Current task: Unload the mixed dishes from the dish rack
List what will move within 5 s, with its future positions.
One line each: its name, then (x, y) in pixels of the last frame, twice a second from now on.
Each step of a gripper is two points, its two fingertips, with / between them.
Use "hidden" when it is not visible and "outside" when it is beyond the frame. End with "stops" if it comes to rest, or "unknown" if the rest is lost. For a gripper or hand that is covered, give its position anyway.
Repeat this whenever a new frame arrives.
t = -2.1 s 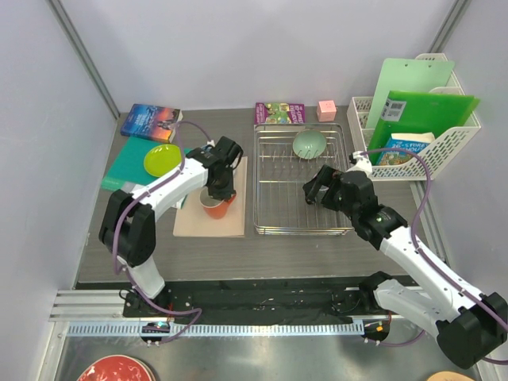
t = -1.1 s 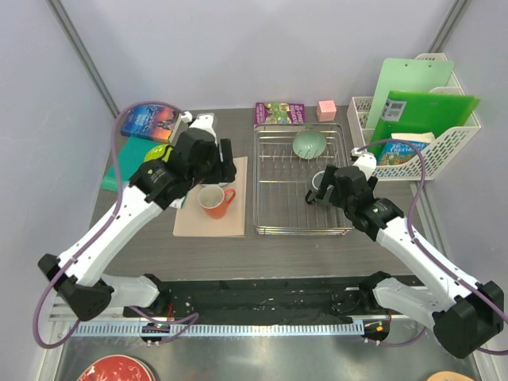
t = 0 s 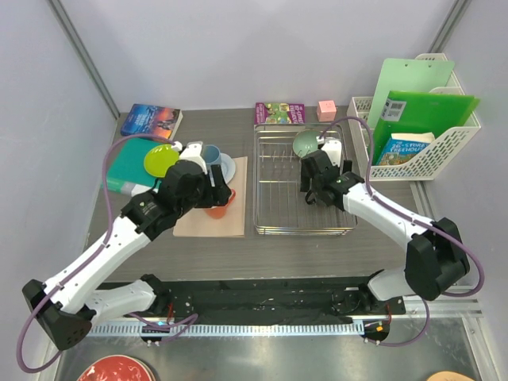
dark grey mug: (321, 189) (321, 189) (319, 188) (315, 189) (308, 192) (301, 192) stops
robot's left gripper: (210, 191)/(230, 190) (215, 194)/(235, 193) (219, 196)/(238, 196) (222, 196)/(241, 196) (225, 196)/(243, 196) (227, 198)/(245, 197) (227, 198)/(246, 197) (223, 199)/(241, 196) (218, 204)/(235, 198) (209, 205)/(224, 197) (207, 206)/(222, 198)
robot's right gripper: (311, 183)/(339, 184) (312, 187)/(340, 186) (311, 185)/(337, 184) (309, 188)/(336, 185) (298, 191)/(324, 184) (287, 190)/(311, 181) (293, 171)/(321, 167) (305, 181)/(325, 188) (289, 188)/(308, 197) (282, 195)/(297, 204) (284, 196)/(294, 204)

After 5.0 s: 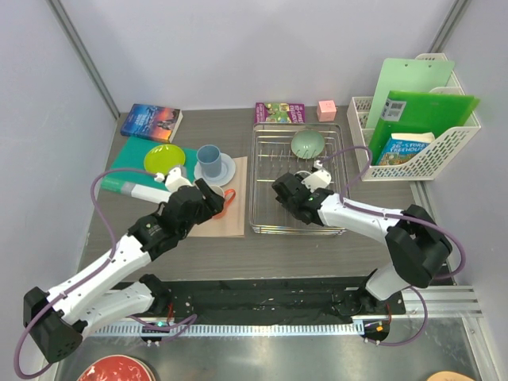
dark grey mug: (302, 190) (302, 190) (302, 192) (318, 162) (292, 175) (281, 177) (272, 178) (257, 180) (211, 172) (162, 168) (142, 167)
robot's left gripper: (207, 206)/(222, 198) (207, 207)/(222, 199) (207, 207)/(222, 199) (206, 201)/(223, 194) (236, 178)/(250, 177) (259, 180)/(268, 182) (265, 178)/(268, 180) (271, 183)/(271, 183) (229, 169)/(230, 168) (166, 168)/(168, 167) (142, 160)/(143, 158)
robot's right gripper: (284, 196)/(294, 204) (290, 201)/(295, 205) (293, 206)/(296, 208) (300, 181)/(304, 182) (281, 199)/(284, 199) (265, 199)/(267, 199) (262, 202)/(264, 201) (258, 202)/(266, 201) (290, 189)/(315, 193) (296, 192)/(323, 196) (296, 191)/(323, 195)

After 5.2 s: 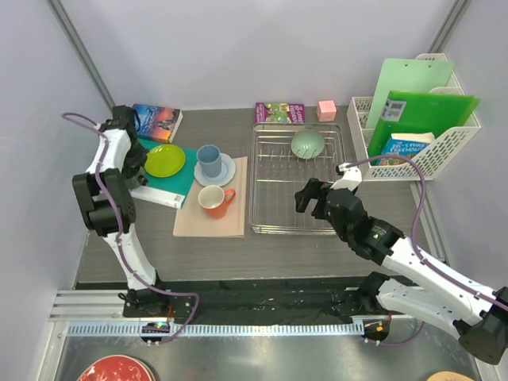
robot's left gripper: (139, 168)/(141, 166) (135, 172)/(137, 171) (131, 157)/(131, 156) (131, 157)/(132, 157) (127, 162)/(136, 153) (122, 134)/(133, 120) (220, 153)/(237, 148) (223, 182)/(240, 181) (224, 186)/(241, 184) (229, 190)/(246, 188) (237, 196)/(253, 194)
robot's right gripper: (297, 194)/(324, 198) (298, 195)/(325, 198) (298, 196)/(325, 199) (298, 198)/(325, 202) (299, 199)/(326, 202) (300, 191)/(329, 195) (315, 159)/(340, 170) (307, 140)/(332, 144) (325, 136)/(345, 139) (318, 140)/(336, 142) (320, 140)/(330, 142)

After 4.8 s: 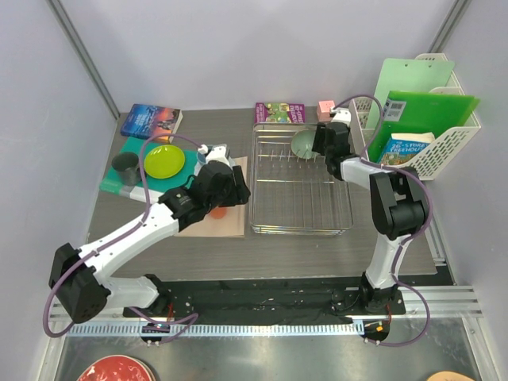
pale green bowl: (308, 144) (306, 141) (310, 140) (314, 140) (316, 137) (317, 129) (318, 112) (311, 119) (288, 154) (273, 177) (272, 180)
robot's left gripper: (233, 193)/(249, 192) (243, 202)/(257, 200) (245, 206)/(258, 204) (252, 205)/(264, 202) (257, 208)/(258, 208) (261, 209)/(261, 209) (253, 206)/(258, 205) (232, 183)/(254, 181) (214, 173)/(241, 172) (223, 174)/(248, 173) (225, 174)/(249, 173)
robot's right gripper: (318, 141)/(333, 143) (322, 141)/(324, 141) (325, 142)/(326, 142) (331, 142)/(332, 142) (332, 140)/(333, 140) (335, 126)/(336, 127) (339, 108)/(340, 108) (322, 131)/(324, 132) (297, 163)/(298, 164) (290, 185)/(291, 185) (287, 186)/(289, 186)

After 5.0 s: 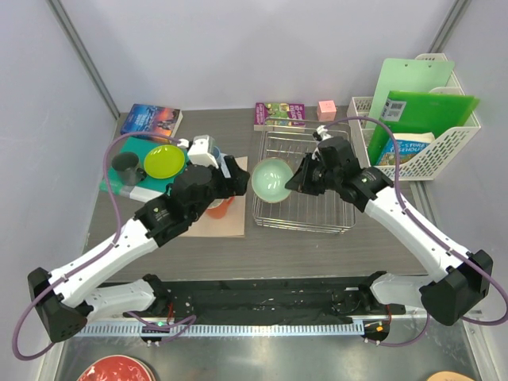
pale green bowl: (272, 180) (265, 188) (262, 188) (259, 189) (210, 171) (176, 200) (179, 168) (166, 156) stops
robot's left gripper: (225, 174)/(249, 173) (240, 180)/(254, 181) (245, 185)/(247, 185) (240, 186)/(241, 186) (178, 168)/(178, 168) (161, 210)/(162, 209) (167, 175)/(168, 175) (155, 164)/(155, 163) (157, 162)/(157, 161) (157, 165)/(159, 161) (148, 157)/(156, 142)
robot's right gripper: (287, 186)/(289, 186) (279, 192)/(280, 192) (278, 193)/(280, 193) (270, 184)/(286, 186) (290, 172)/(311, 176) (289, 186)/(309, 188) (289, 187)/(308, 189) (290, 190)/(310, 191) stops

